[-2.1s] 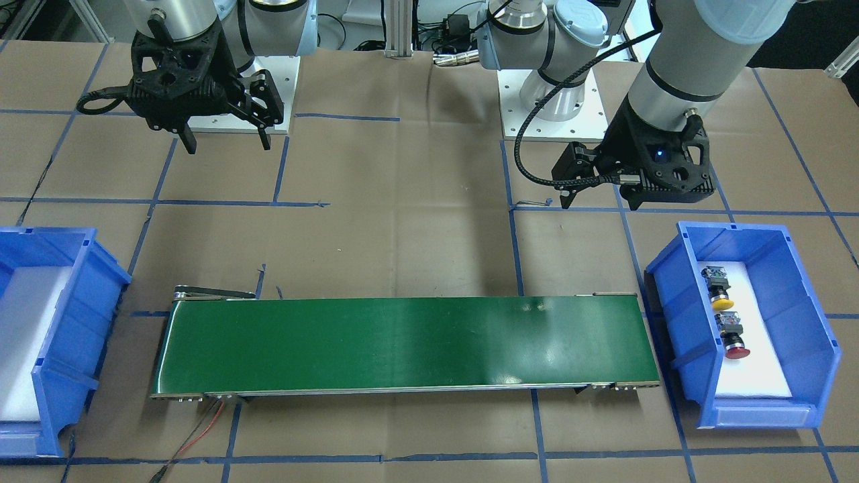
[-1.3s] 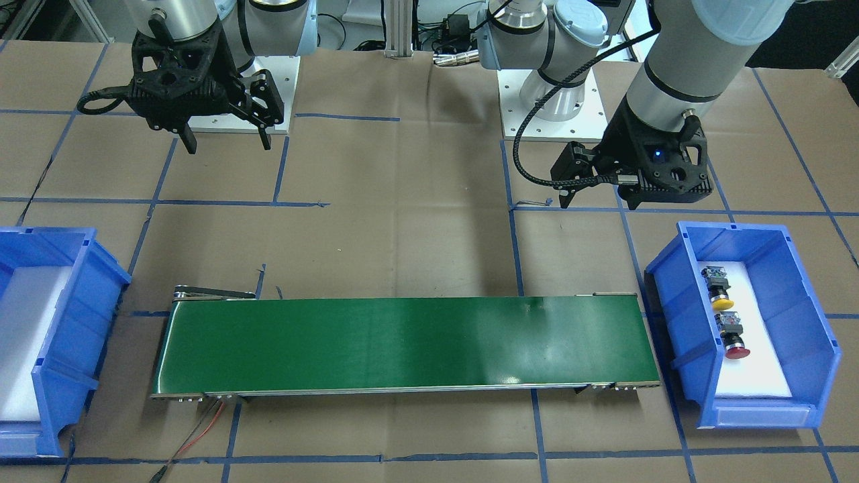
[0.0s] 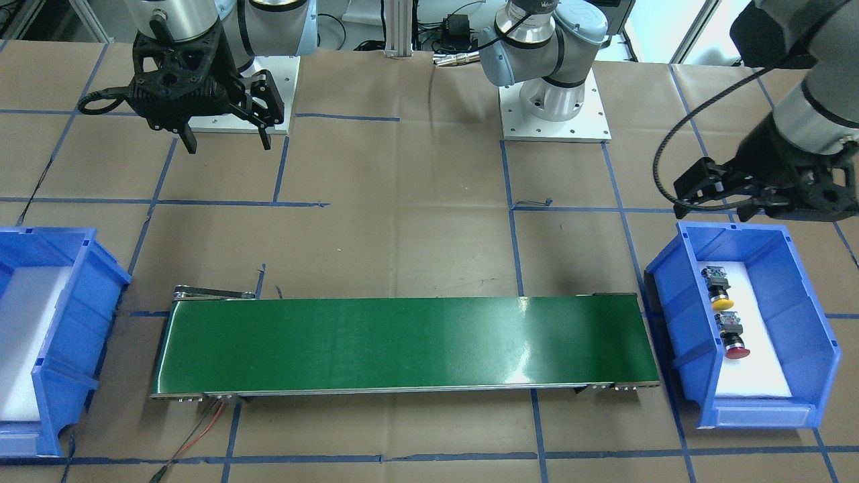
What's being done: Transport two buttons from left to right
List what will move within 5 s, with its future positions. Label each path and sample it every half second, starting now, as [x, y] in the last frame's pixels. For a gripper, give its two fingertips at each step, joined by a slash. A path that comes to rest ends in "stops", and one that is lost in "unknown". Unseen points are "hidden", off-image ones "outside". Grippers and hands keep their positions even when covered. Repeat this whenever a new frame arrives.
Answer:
yellow push button: [718, 287] [718, 287] [718, 287] [718, 287] [718, 287] [718, 287] [723, 286] [730, 283] [737, 281] [763, 268] [772, 262]
robot's left gripper: [739, 215]/[682, 213] [810, 213]/[760, 212] [792, 231]/[745, 229] [764, 251]/[719, 250] [753, 272]/[709, 270] [744, 286]/[699, 283] [742, 294]/[697, 291] [732, 296]/[703, 295] [737, 295]/[720, 294] [789, 265]/[771, 264] [785, 271]/[765, 270]

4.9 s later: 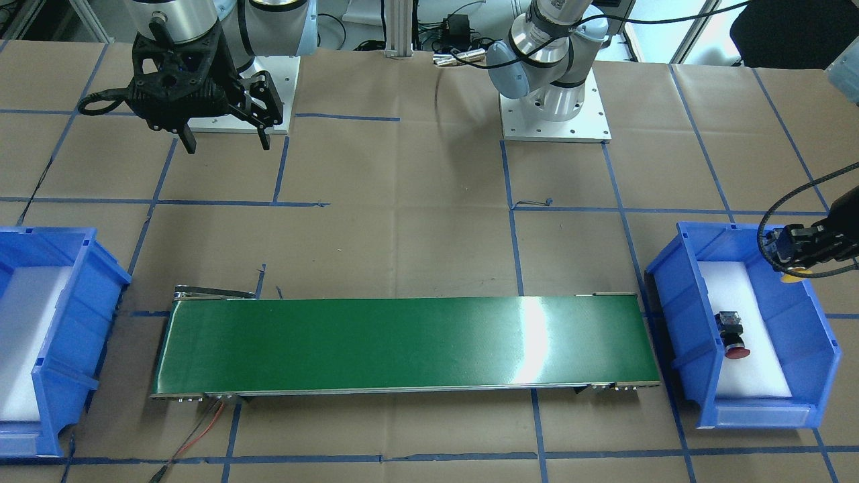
yellow push button: [787, 256] [709, 289] [631, 321] [602, 330] [590, 332] [577, 334] [563, 335] [550, 335] [536, 335] [523, 335] [510, 336]
robot's left gripper: [793, 266]/[774, 265] [714, 294]/[694, 294] [637, 330]/[617, 330] [605, 335]/[586, 336] [605, 340]/[584, 340] [647, 337]/[592, 340] [684, 303]/[622, 306] [692, 290]/[627, 291] [767, 294]/[704, 294] [844, 291]/[786, 287] [842, 310]/[787, 306]

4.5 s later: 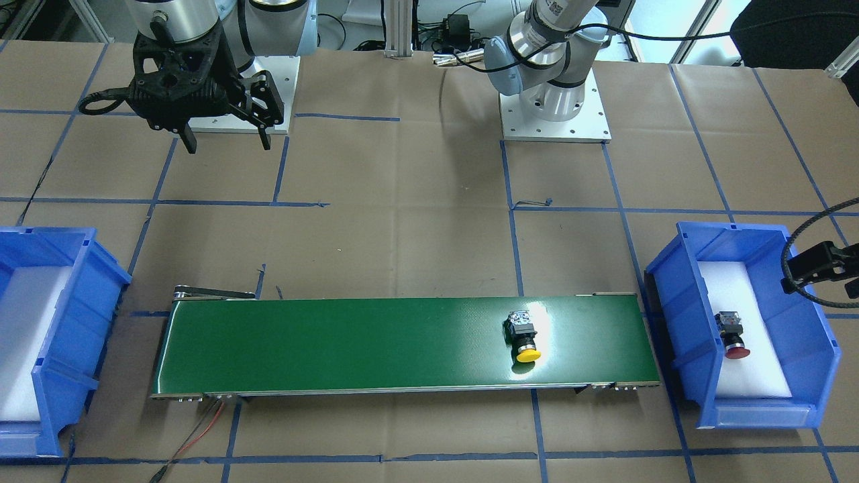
yellow push button: [523, 335] [510, 336] [497, 337] [485, 337] [473, 337] [462, 337] [450, 338] [439, 338] [429, 338] [415, 338] [402, 338]
red push button: [732, 334] [732, 334] [732, 334] [732, 334] [732, 333] [745, 323] [758, 312] [770, 302] [805, 282] [755, 291] [690, 307]
robot's left gripper: [843, 290]/[785, 286] [843, 309]/[788, 305] [802, 327]/[751, 323] [767, 340]/[719, 337] [757, 340]/[712, 337] [743, 339]/[723, 338] [752, 334]/[732, 332] [784, 306]/[762, 304] [827, 283]/[802, 281] [768, 299]/[742, 299] [688, 310]/[663, 311]

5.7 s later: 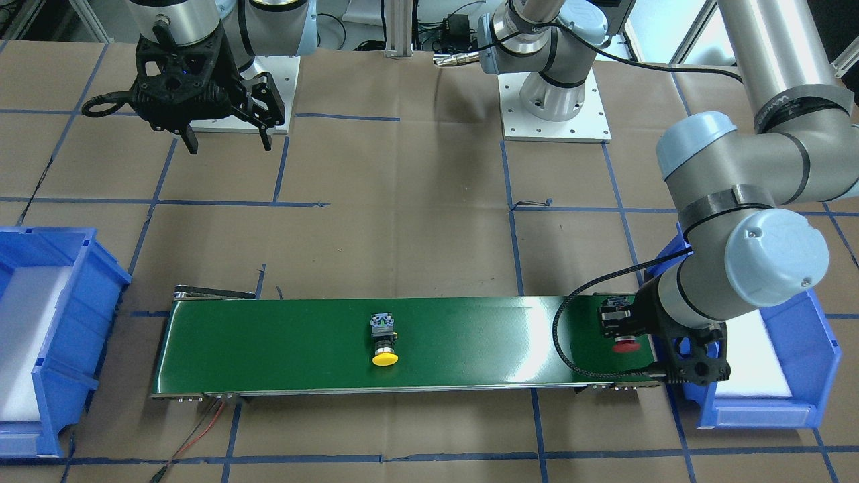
yellow push button: [384, 338] [373, 339] [362, 339] [352, 339] [340, 339] [328, 340] [317, 341] [304, 341] [292, 341] hidden hidden
red push button: [619, 326] [609, 336] [601, 342] [598, 343] [585, 343] [574, 344] [562, 345] [551, 345] [540, 345] [527, 345] [514, 346]
robot's left gripper: [632, 328]/[608, 329] [619, 340]/[597, 341] [615, 347]/[593, 348] [643, 346]/[594, 349] [671, 326]/[613, 329] [678, 312]/[617, 314] [680, 292]/[617, 292] [668, 274]/[603, 272] [644, 255]/[577, 252] [639, 244]/[574, 241] [639, 243]/[574, 240]
robot's right gripper: [267, 148]/[199, 152] [273, 155]/[209, 158] [275, 191]/[211, 194] [279, 261]/[214, 263] [308, 318]/[246, 324] [328, 330]/[271, 336] [329, 336]/[275, 341] [329, 338]/[276, 343] [313, 343]/[266, 346] [265, 342]/[239, 344] [78, 323]/[46, 323]

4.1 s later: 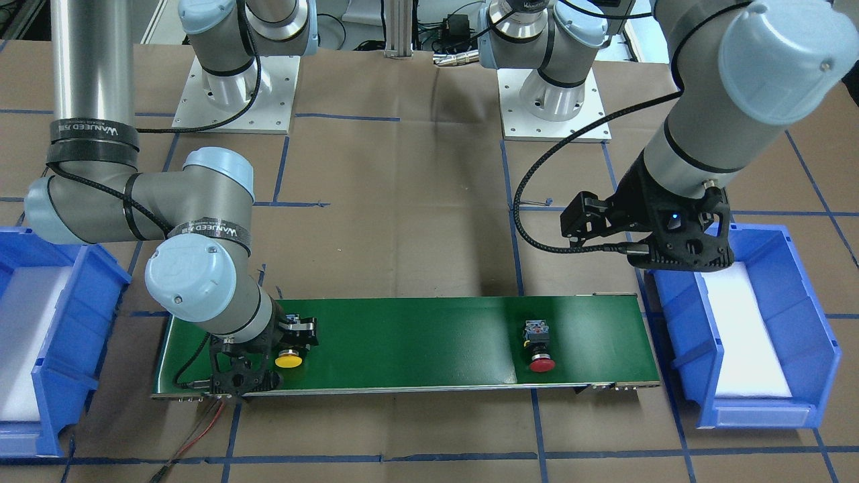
yellow push button: [290, 341] hidden hidden hidden [5, 293] [25, 299] [29, 304] [33, 309] stops
red push button: [538, 345] [525, 345] [512, 346] [500, 346] [490, 346] [480, 346] [465, 347] [451, 347] [438, 347] [424, 347] [413, 347]
robot's right gripper: [309, 343]/[265, 346] [254, 342]/[228, 344] [50, 320]/[18, 320] outside [25, 302]/outside [50, 307]/[26, 309] [53, 313]/[28, 315] [43, 313]/outside [1, 325]/outside [82, 314]/outside [202, 275]/[131, 276]

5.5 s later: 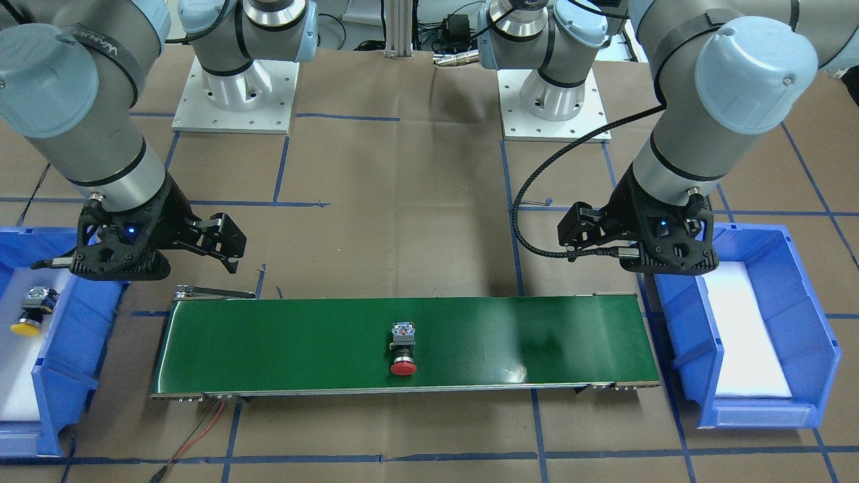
red push button: [403, 347] [383, 349] [370, 349] [357, 349] [344, 349] [327, 350] [310, 350] [295, 350] [280, 350] [264, 351] [162, 347]
robot's left gripper: [633, 258]/[571, 254] [632, 264]/[570, 260] [632, 264]/[570, 261] [634, 261]/[571, 258] [630, 244]/[568, 241] [625, 230]/[564, 227] stops
robot's right gripper: [239, 272]/[176, 273] [248, 283]/[185, 285] [250, 286]/[188, 288] [253, 287]/[192, 288] [254, 288]/[194, 290] [256, 291]/[196, 292] [274, 311]/[216, 312] [290, 340]/[233, 339] [294, 351]/[240, 348] [293, 352]/[245, 350] [271, 346]/[246, 346]

